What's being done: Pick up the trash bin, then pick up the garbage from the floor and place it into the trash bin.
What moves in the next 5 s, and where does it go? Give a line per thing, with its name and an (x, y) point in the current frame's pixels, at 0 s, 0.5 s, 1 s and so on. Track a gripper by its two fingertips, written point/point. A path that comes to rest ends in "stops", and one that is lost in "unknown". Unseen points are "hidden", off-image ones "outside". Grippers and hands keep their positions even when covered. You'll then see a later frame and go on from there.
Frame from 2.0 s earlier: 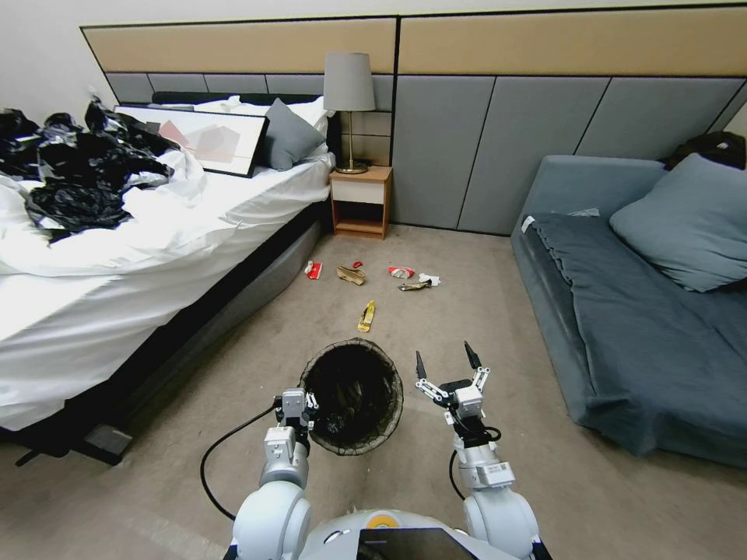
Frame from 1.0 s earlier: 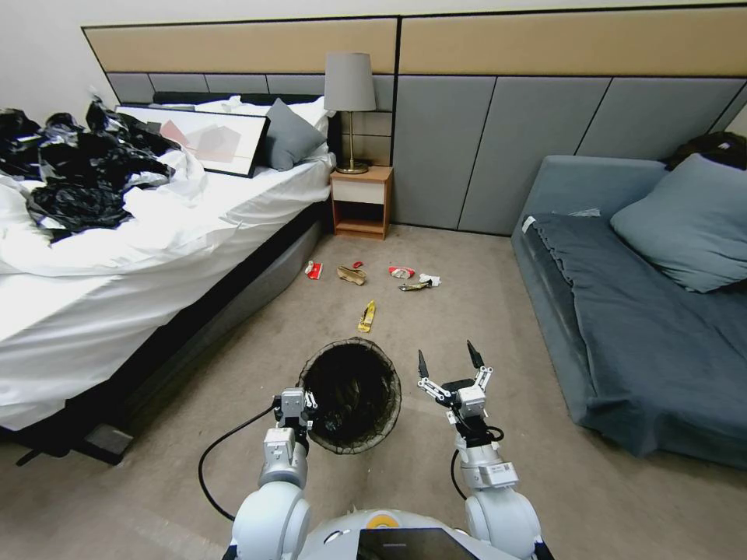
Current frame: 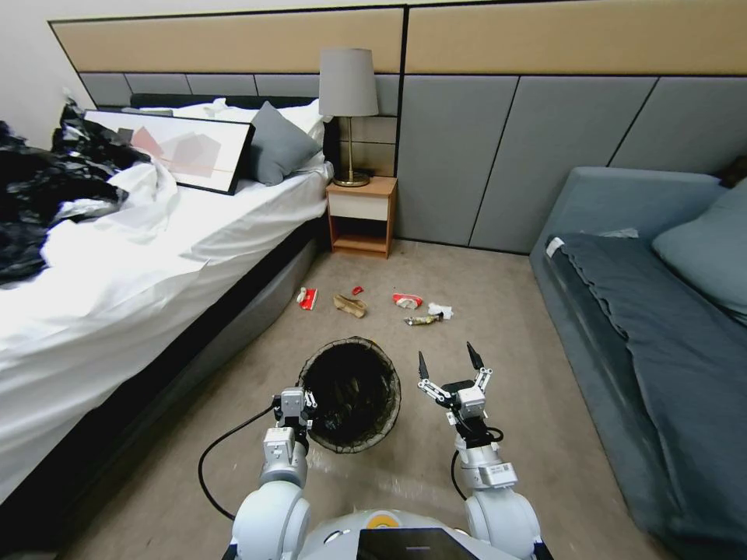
black-lined trash bin: (349, 394) (349, 395) (349, 395) (349, 396) (343, 388) (338, 382) (334, 377) stops
gold foil wrapper: (424, 320) (429, 342) (434, 365) (437, 374) stops
crumpled white tissue: (440, 310) (447, 331) (454, 352) (456, 361) stops
robot's left gripper: (306, 378)/(307, 378) (306, 379)/(307, 379) (307, 379)/(307, 379) (307, 379)/(307, 379) (299, 372)/(300, 372) (294, 367)/(295, 367) (289, 362)/(289, 362) stops
robot's right gripper: (464, 345)/(418, 355) (464, 346)/(418, 356) (461, 345)/(415, 355) (460, 345)/(414, 356) (467, 342)/(421, 349) (472, 342)/(427, 347) (457, 372)/(422, 373) (433, 403)/(402, 409) (411, 418)/(382, 425) (379, 422)/(351, 429) (379, 423)/(352, 431)

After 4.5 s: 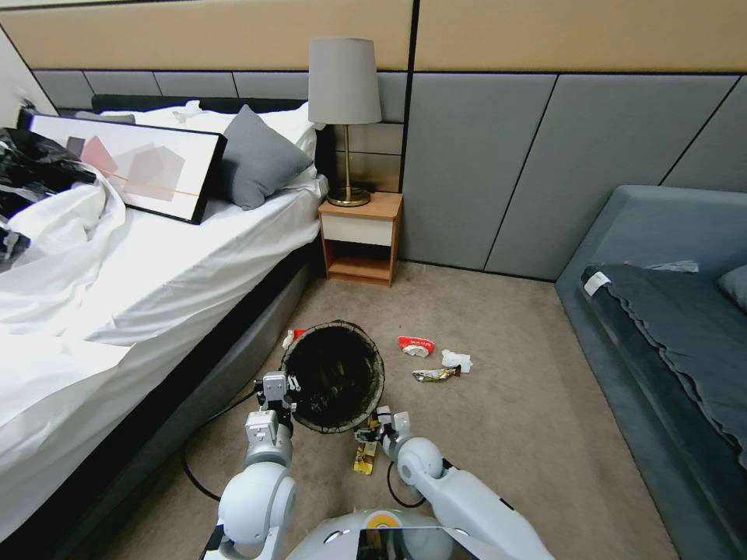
black-lined trash bin: (331, 377) (333, 377) (334, 378) (336, 379) (336, 379) (337, 379) (339, 381) (340, 383) (347, 389) (352, 389) (353, 388)
yellow snack wrapper: (368, 442) (368, 442) (368, 443) (372, 441) (375, 439) (383, 416) (396, 376) (409, 336) (377, 347) (356, 374) (353, 379)
robot's left gripper: (289, 363)/(290, 363) (289, 363)/(289, 363) (293, 365)/(293, 365) (292, 365)/(293, 365) (295, 365)/(295, 365) (295, 365)/(295, 365) (295, 364)/(296, 364) (299, 368)/(300, 368) (307, 374)/(307, 374) stops
robot's right gripper: (381, 422)/(353, 429) (379, 423)/(352, 431) (379, 425)/(355, 432) (376, 429)/(367, 431) (375, 429)/(375, 429) (384, 423)/(384, 423) (415, 396)/(414, 396) (421, 322)/(421, 322) (369, 320)/(369, 320) (350, 357)/(350, 358) (349, 358)/(349, 358)

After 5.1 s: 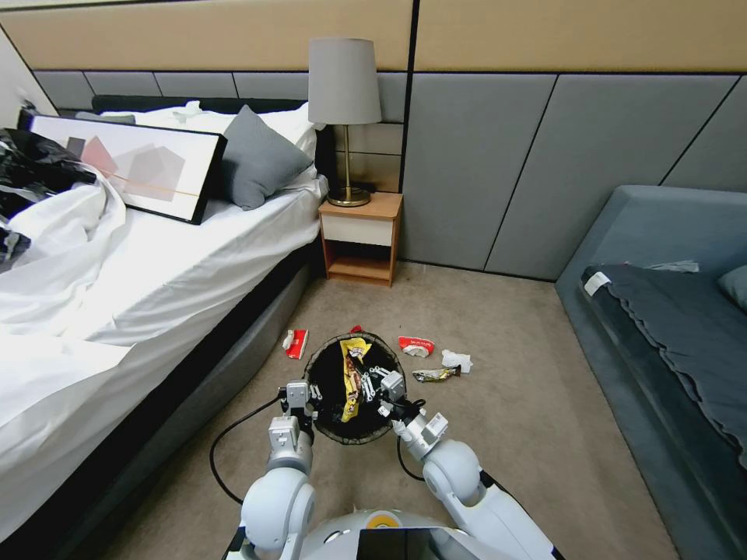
yellow snack wrapper: (353, 378) (352, 387) (338, 385) stops
gold foil wrapper: (437, 374) (437, 374) (437, 374) hidden (437, 374) (437, 374) (437, 375) (437, 383) (442, 407) (444, 414) (444, 414)
crumpled white tissue: (456, 361) (456, 361) (456, 361) (456, 361) (456, 361) (456, 361) (457, 361) (459, 368) (465, 390) (468, 398) (468, 398)
robot's right gripper: (350, 358)/(349, 358) (356, 354)/(343, 363) (368, 353)/(336, 376) (381, 336)/(342, 362) (472, 329)/(424, 333) (489, 350)/(443, 350) (487, 354)/(442, 354) (486, 354)/(441, 354) (483, 354)/(438, 354) (482, 349)/(437, 351) (485, 371)/(445, 369)

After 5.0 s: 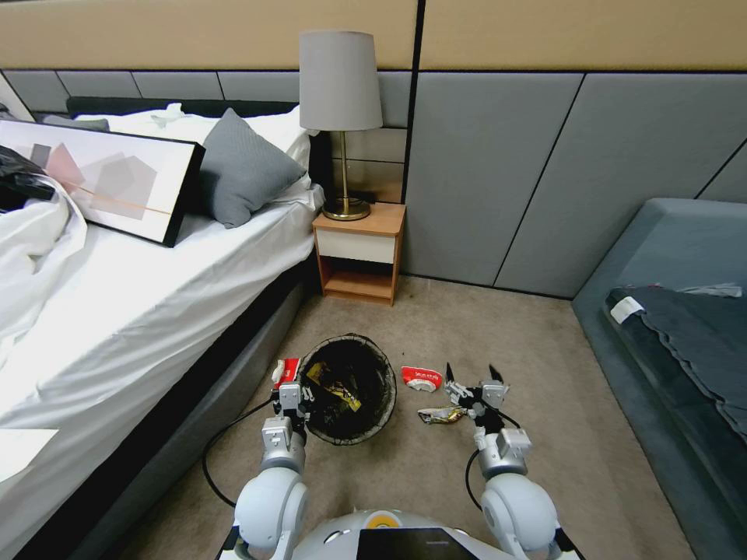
black-lined trash bin: (345, 388) (345, 390) (345, 391) (345, 394) (345, 394) (344, 396) (345, 395) (346, 396) (348, 398) (352, 399) (355, 400)
gold foil wrapper: (444, 414) (444, 414) (444, 414) (444, 414) (444, 414) (442, 414) (446, 416) (445, 405) (434, 360) (393, 363) (367, 370)
robot's right gripper: (485, 371)/(445, 369) (471, 405)/(439, 398) (460, 430)/(431, 417) (462, 420)/(436, 406) (461, 419)/(435, 405) (461, 416)/(443, 406) (454, 413)/(451, 411) (453, 404)/(453, 404) (442, 334)/(442, 334) (392, 316)/(392, 316) (357, 359)/(357, 359)

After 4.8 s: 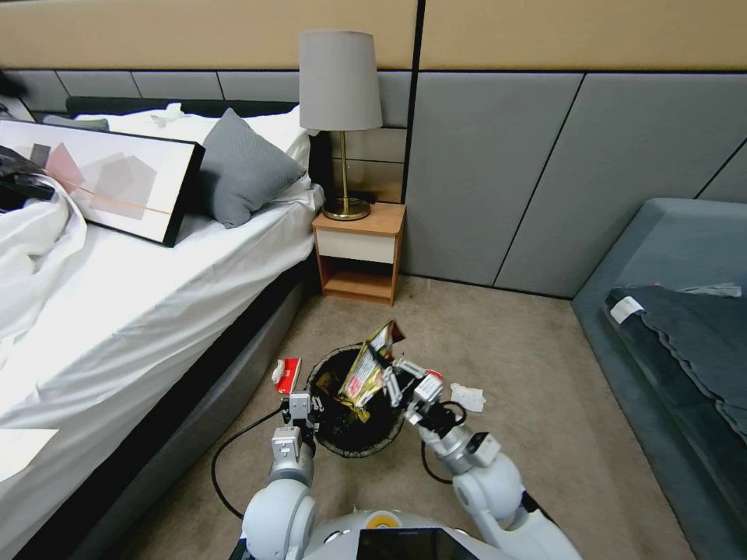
yellow snack wrapper: (343, 397) (343, 397) (344, 397) (344, 395) (344, 396) (337, 390) (331, 387) (331, 388) (332, 390) stops
gold foil wrapper: (369, 365) (365, 378) (362, 392) (354, 403) (355, 408) (349, 402) (344, 398) (344, 399) (344, 402) stops
robot's right gripper: (365, 347)/(365, 347) (358, 365)/(358, 365) (362, 373)/(353, 380) (373, 367)/(345, 390) (384, 343)/(346, 374) (489, 318)/(435, 330) (511, 342)/(457, 343) (518, 324)/(467, 324) (500, 330)/(464, 327) (488, 358)/(458, 353) (486, 379)/(457, 374)

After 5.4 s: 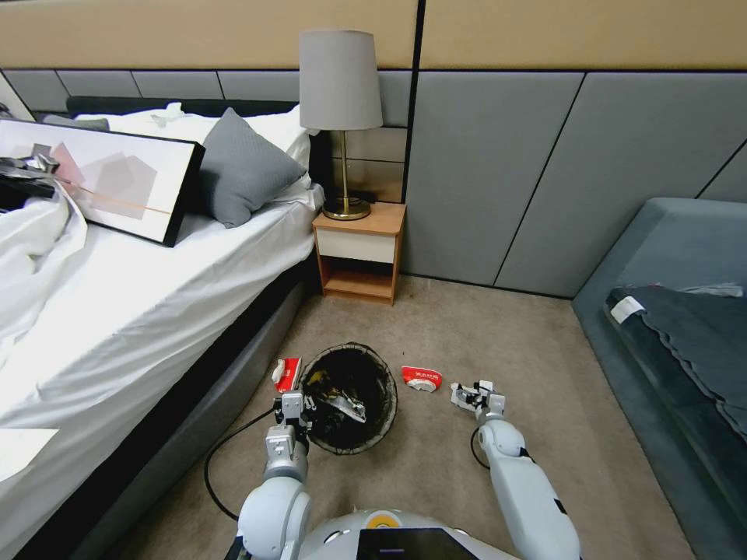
black-lined trash bin: (348, 398) (349, 400) (350, 402) (351, 403) (351, 403) (352, 404) (353, 405) (354, 406) (356, 406) stops
crumpled white tissue: (468, 398) (468, 398) (467, 397) (467, 396) (468, 396) (466, 380) (460, 340) (413, 350) (367, 389) (356, 402) (356, 401)
robot's left gripper: (306, 384)/(306, 384) (308, 385)/(308, 385) (308, 386)/(309, 386) (309, 387)/(310, 387) (310, 388)/(311, 388) (311, 387)/(311, 387) (312, 388)/(313, 388) (314, 390)/(314, 390) (316, 390)/(317, 390) stops
robot's right gripper: (487, 391)/(458, 387) (485, 398)/(457, 394) (484, 400)/(456, 395) (478, 405)/(461, 402) (470, 403)/(468, 402) (469, 398)/(469, 398) (466, 343)/(466, 343) (417, 341)/(417, 341) (362, 405)/(361, 405) (363, 402)/(363, 402) (370, 395)/(358, 405)

